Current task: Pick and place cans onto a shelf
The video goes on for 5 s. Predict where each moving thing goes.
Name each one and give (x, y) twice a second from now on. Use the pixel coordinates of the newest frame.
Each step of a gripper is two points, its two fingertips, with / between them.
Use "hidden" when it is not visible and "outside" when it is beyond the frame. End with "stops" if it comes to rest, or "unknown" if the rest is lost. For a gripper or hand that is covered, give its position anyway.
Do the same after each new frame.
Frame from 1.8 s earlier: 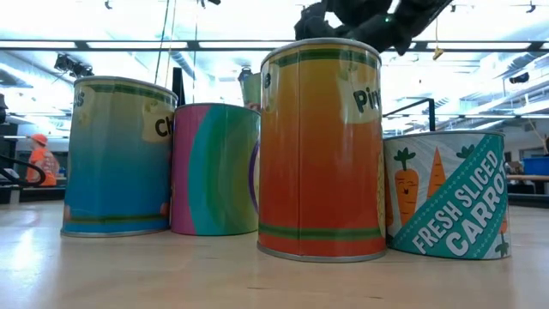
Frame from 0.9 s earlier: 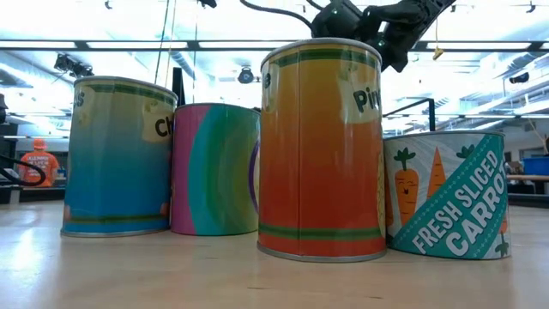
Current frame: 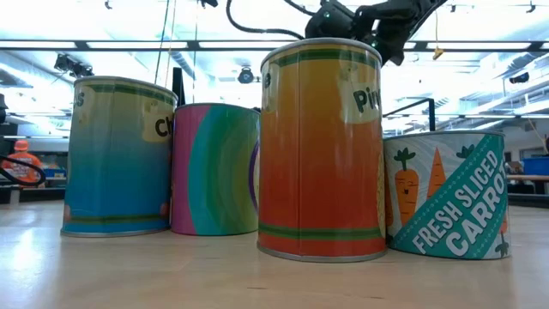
robot's left gripper: (218, 6)/outside (221, 2)/outside outside outside outside outside outside outside outside outside outside
robot's right gripper: (289, 145)/(297, 145) (294, 130)/(301, 133) (272, 62)/(280, 80) (267, 21)/(280, 58) (218, 54)/(231, 80) (273, 134)/(268, 141) (260, 177)/(257, 176) (240, 173)/(241, 174) (254, 138)/(258, 146) (273, 134)/(275, 136) (270, 137)/(273, 138)

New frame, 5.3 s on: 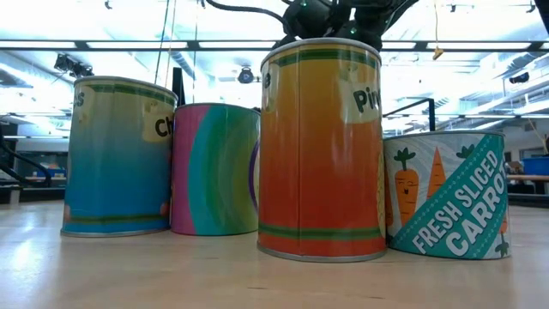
robot's right gripper: (268, 136)/(271, 137) (271, 143)/(272, 145) (272, 146)/(275, 147) (288, 149)/(289, 148) (312, 156)/(319, 156) (300, 86)/(315, 115) (277, 65)/(297, 104) outside/(275, 42) outside/(263, 5) outside/(220, 14) outside/(271, 57)

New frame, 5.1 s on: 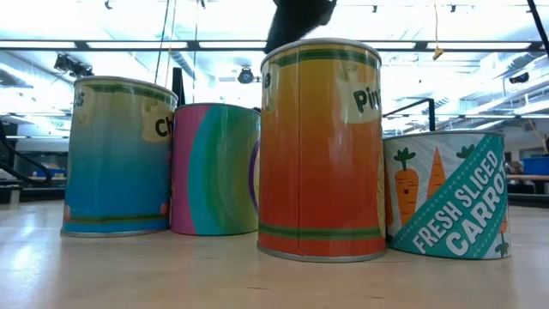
pink, teal and green striped can: (218, 169) (218, 169) (218, 169) (218, 169) (220, 170) (225, 172) (228, 173) (269, 142) hidden hidden hidden
robot's right gripper: outside/(271, 56) outside/(200, 33) (193, 44)/(221, 88) (199, 89)/(219, 117) (210, 115)/(231, 138) (222, 140)/(244, 151) (214, 138)/(232, 150) (257, 115)/(264, 130) (318, 104)/(323, 114) (307, 120)/(315, 127) (302, 109)/(308, 121)

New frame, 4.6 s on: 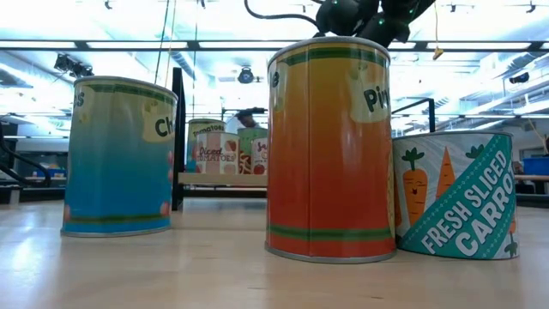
robot's right gripper: (304, 118)/(312, 126) (302, 108)/(307, 120) (304, 120)/(312, 126) (285, 136)/(294, 141) (285, 140)/(294, 144) (299, 122)/(310, 130) (317, 117)/(322, 127) (296, 33)/(304, 76) outside/(384, 61) (455, 61)/(378, 127) (350, 86)/(309, 128)

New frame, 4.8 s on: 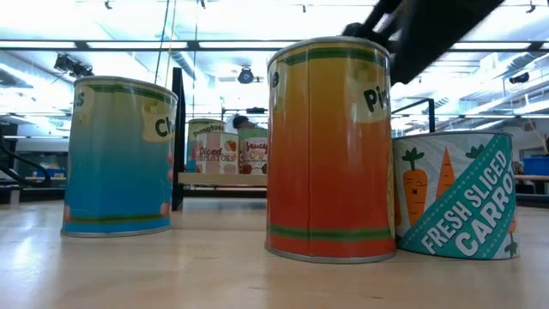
orange pineapple can: (330, 150) (317, 128) (310, 108) (330, 111) (356, 144) (357, 146) (357, 146) (357, 146) (357, 146) (353, 147) (345, 149)
robot's right gripper: (398, 89)/(339, 134) (296, 103)/(283, 139) (286, 81)/(297, 105) (316, 110)/(327, 118) (337, 133)/(349, 139) (337, 118)/(350, 127) (321, 69)/(333, 85) (366, 104)/(372, 108) (383, 113)/(381, 116) (366, 140)/(368, 139) (349, 144)/(353, 142)

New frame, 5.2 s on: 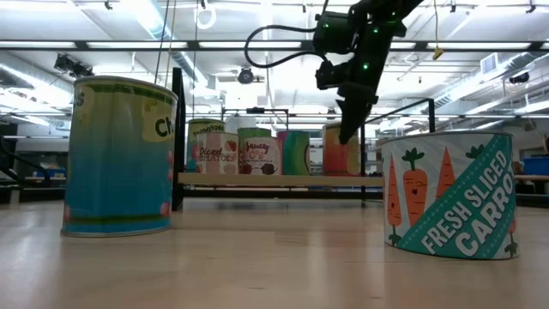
blue and yellow cherries can: (120, 157) (120, 157) (120, 157) (120, 157) (120, 157) (120, 157) (120, 157) (120, 157) (120, 157) (149, 159) (172, 160)
robot's left gripper: outside outside outside outside outside outside outside outside outside (98, 193)/(114, 157) (95, 180)/(89, 143)
robot's right gripper: (342, 143)/(346, 140) (327, 115)/(334, 115) (348, 129)/(353, 125) (335, 121)/(342, 122) (291, 55)/(296, 74) outside/(284, 38) outside/(253, 17) outside/(244, 9) outside/(245, 12) outside/(245, 12) outside/(264, 38)

